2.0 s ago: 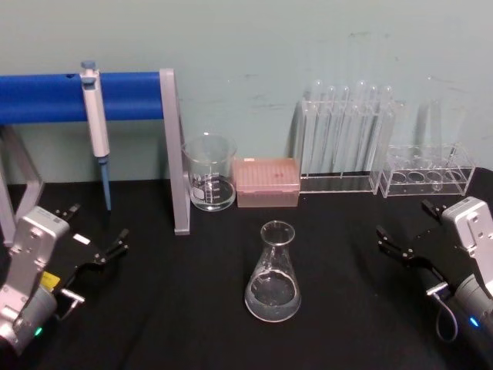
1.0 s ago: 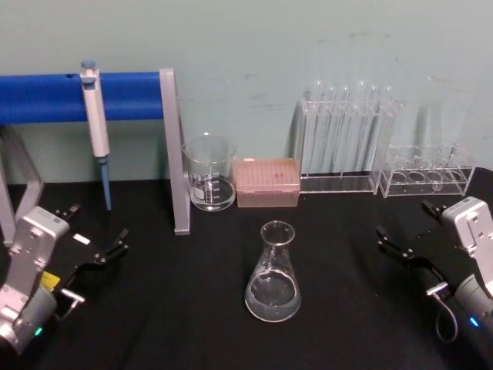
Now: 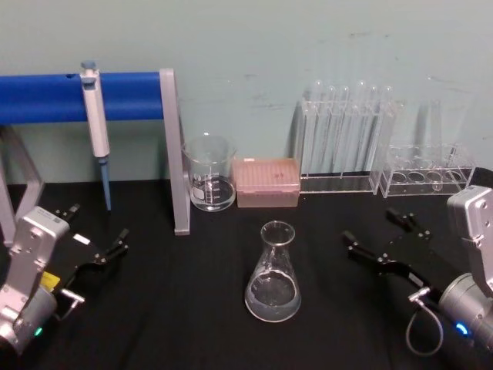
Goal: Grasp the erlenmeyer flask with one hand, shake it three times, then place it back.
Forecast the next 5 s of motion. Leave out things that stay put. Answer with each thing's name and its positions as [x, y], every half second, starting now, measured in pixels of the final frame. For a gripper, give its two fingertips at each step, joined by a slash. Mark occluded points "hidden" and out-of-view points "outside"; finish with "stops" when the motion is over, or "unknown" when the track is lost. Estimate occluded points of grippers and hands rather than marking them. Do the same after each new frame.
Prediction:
robot's right gripper: [351, 233]/[393, 210] [309, 254]/[347, 229] [276, 267]/[312, 238] [260, 262]/[296, 233] [252, 257]/[287, 229] [247, 252]/[283, 224] [246, 256]/[281, 227] [246, 258]/[281, 228] [249, 253]/[276, 231] [255, 249]/[271, 235] [256, 243]/[272, 230]

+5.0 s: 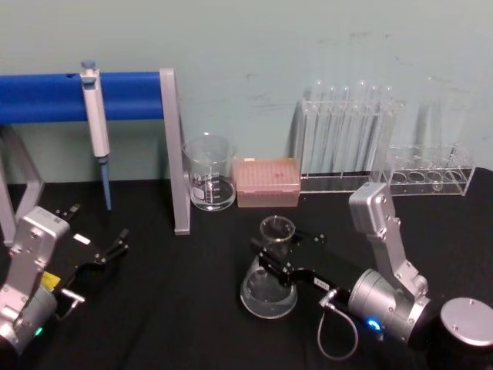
glass erlenmeyer flask: [270, 271] [275, 244] [288, 218] [290, 217] [287, 223] [274, 231] [253, 240] [235, 247] [243, 244] [274, 230] [300, 218]
robot's right gripper: [256, 243]/[272, 230] [262, 210]/[280, 198] [274, 186]/[293, 173] [276, 186]/[295, 173] [277, 190]/[296, 178] [262, 198]/[280, 185] [237, 209]/[255, 195] [214, 218]/[232, 202] [224, 213]/[242, 198] [259, 196]/[277, 183] [293, 184]/[312, 173]

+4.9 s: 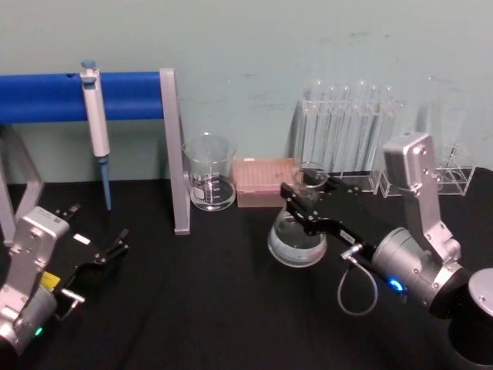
glass erlenmeyer flask: [300, 218] [299, 219] [299, 219] [278, 228] [259, 235] [265, 232] [270, 229] [293, 221] [324, 215] [343, 213] [332, 215]
robot's right gripper: [287, 186]/[306, 175] [311, 182]/[331, 172] [300, 183]/[320, 173] [261, 196]/[280, 183] [231, 212]/[249, 198] [222, 218]/[239, 203] [243, 204]/[261, 191] [279, 189]/[298, 178] [312, 182]/[332, 172] [333, 180]/[353, 171] [334, 181]/[355, 172]

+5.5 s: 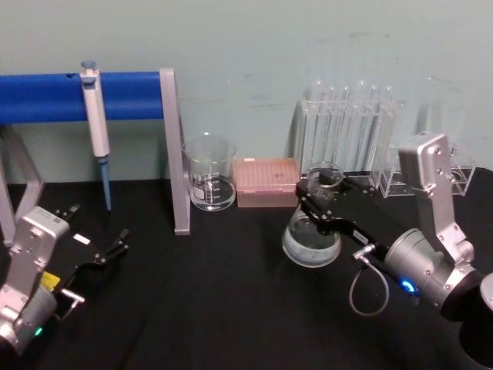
glass erlenmeyer flask: [314, 218] [287, 225] [283, 227] [280, 236] [280, 249] [281, 261] [283, 268] [284, 271] stops
robot's right gripper: [301, 186]/[321, 175] [272, 193]/[291, 181] [268, 195]/[287, 183] [266, 204]/[284, 192] [266, 221]/[284, 209] [266, 232]/[283, 219] [267, 238]/[284, 226] [268, 242]/[285, 230] [268, 242]/[285, 230] [260, 246]/[292, 224] [258, 249]/[296, 223]

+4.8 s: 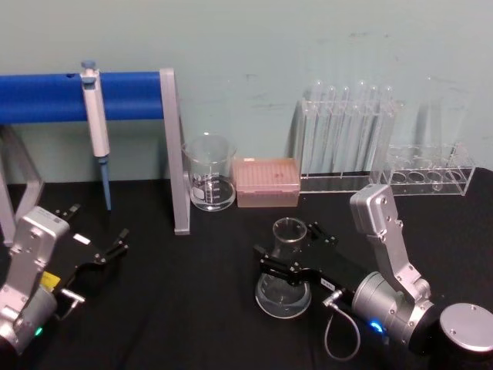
robot's right gripper: [258, 249]/[296, 223] [261, 250]/[299, 224] [282, 266]/[319, 237] [332, 248]/[374, 224] [344, 237]/[388, 217] [333, 245]/[375, 226] [331, 249]/[372, 230] stops

